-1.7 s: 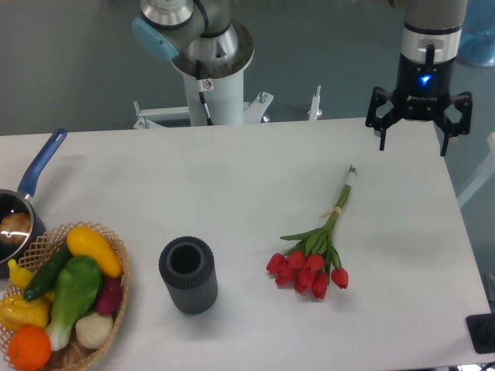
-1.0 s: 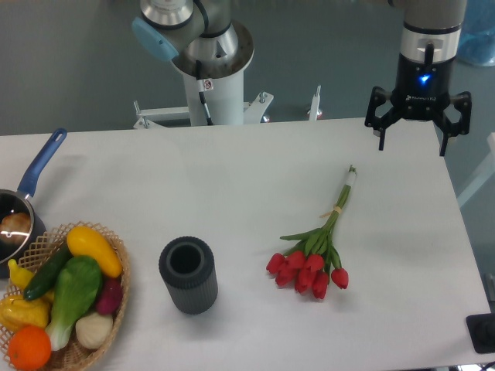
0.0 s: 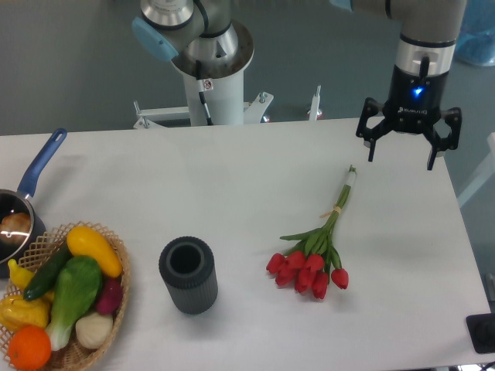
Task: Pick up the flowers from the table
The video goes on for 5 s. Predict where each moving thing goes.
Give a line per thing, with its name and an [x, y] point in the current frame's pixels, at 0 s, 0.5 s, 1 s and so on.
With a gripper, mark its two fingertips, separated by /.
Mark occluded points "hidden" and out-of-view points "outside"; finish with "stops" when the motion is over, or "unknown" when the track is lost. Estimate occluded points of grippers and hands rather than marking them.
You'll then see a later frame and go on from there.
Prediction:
gripper: [426, 167]/[372, 159] [405, 178]/[356, 166] [393, 177]/[350, 161] [370, 175]/[333, 156] [364, 187]/[328, 168] [362, 202]/[325, 184] [356, 214]/[319, 196] [354, 226]/[317, 208] [354, 229]/[317, 211] stops

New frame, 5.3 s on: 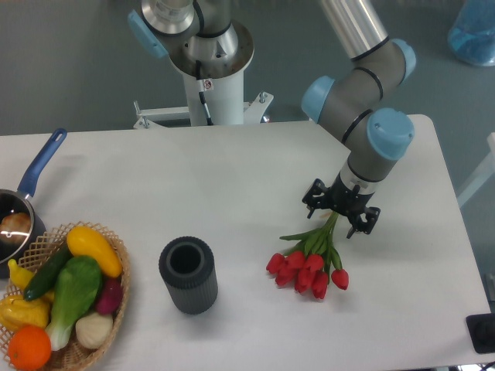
bouquet of red tulips: [316, 249] [316, 249] [316, 249] [316, 249] [316, 249] [318, 250] [317, 252] [324, 253] [332, 254] [345, 260] [360, 258]
gripper: [348, 234]/[312, 216] [337, 234]/[302, 215] [341, 237]/[305, 219] [342, 239]/[307, 221] [340, 238]/[310, 223] [337, 238]/[318, 230] [332, 236]/[322, 232] [337, 237]/[327, 233] [347, 237]/[338, 234] [363, 239]/[352, 235] [371, 240]/[359, 236]

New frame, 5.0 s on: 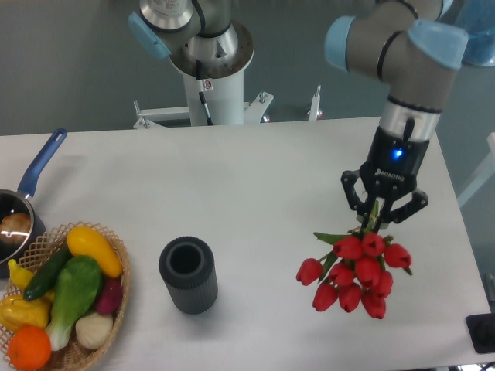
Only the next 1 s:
bouquet of red tulips: [360, 258] [391, 233] [400, 223]
gripper: [371, 240]/[359, 236] [398, 211]/[385, 208] [401, 207]/[388, 204]

